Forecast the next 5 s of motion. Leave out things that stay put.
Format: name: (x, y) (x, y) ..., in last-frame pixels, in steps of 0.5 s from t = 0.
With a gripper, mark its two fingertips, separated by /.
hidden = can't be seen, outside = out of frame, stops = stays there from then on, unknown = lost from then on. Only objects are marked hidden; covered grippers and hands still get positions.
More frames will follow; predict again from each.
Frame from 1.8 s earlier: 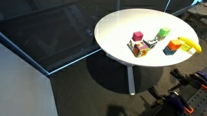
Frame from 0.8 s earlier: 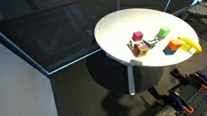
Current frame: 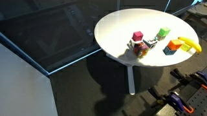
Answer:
gripper: outside outside/(166, 2) (177, 9)/(162, 12) (177, 10)/(162, 13) (173, 16)/(158, 19) (164, 23)/(151, 26) (158, 28)/(146, 31) (152, 28)/(140, 31) (146, 28)/(135, 30) (143, 28)/(132, 30) (143, 31)/(132, 33)

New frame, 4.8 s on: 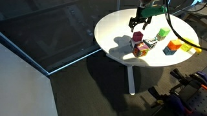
pink cube: (138, 36) (138, 36) (138, 36) (138, 36) (142, 33) (148, 29) (154, 27) (161, 25) (166, 23) (168, 23) (169, 23)
gripper: (143, 29)/(132, 32) (143, 32)/(132, 34) (143, 33)/(132, 35) (140, 35)/(134, 36) (143, 32)/(137, 33) (151, 28)/(145, 29) (160, 26)/(153, 27) (168, 24)/(160, 25) (170, 22)/(162, 22) (171, 23)/(164, 22) (173, 23)/(165, 22)

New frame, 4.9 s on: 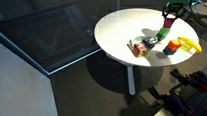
gripper: (173, 23)/(165, 22) (173, 22)/(165, 22) (172, 24)/(165, 23) (172, 25)/(165, 24) (174, 24)/(163, 23) (174, 23)/(161, 22) (174, 17)/(160, 15) (167, 11)/(153, 11) (157, 18)/(145, 20) (155, 27)/(144, 30) (153, 34)/(143, 37)

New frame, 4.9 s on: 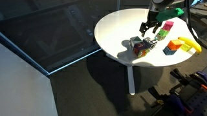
gripper: (153, 33)/(143, 37) (152, 36)/(141, 39) (151, 37)/(139, 40) (148, 38)/(137, 40) (145, 36)/(134, 38) (144, 35)/(133, 37) (144, 36)/(133, 38) (143, 37)/(133, 39) (142, 38)/(131, 40) (141, 40)/(131, 42) (138, 41)/(133, 42)

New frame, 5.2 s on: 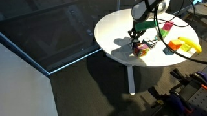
black and white cube with teal triangle: (135, 44) (135, 40) (136, 38) (138, 36) (141, 37) (143, 40) stops
gripper: (137, 40)/(133, 41) (136, 37)/(134, 38) (137, 34)/(135, 34) (140, 32)/(138, 32) (143, 33)/(141, 34) (145, 36)/(143, 37) (146, 38)/(142, 38) (146, 38)/(142, 40) (150, 37)/(139, 40) (151, 37)/(139, 40) (152, 34)/(140, 38)

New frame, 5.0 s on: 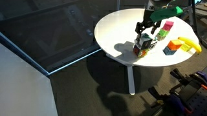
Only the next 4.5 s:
gripper: (152, 34)/(140, 38) (154, 30)/(142, 33) (161, 28)/(148, 30) (161, 29)/(149, 31) (159, 31)/(148, 34) (159, 32)/(148, 35) (159, 34)/(148, 36) (157, 34)/(147, 37) (154, 35)/(145, 37) (154, 35)/(145, 38)

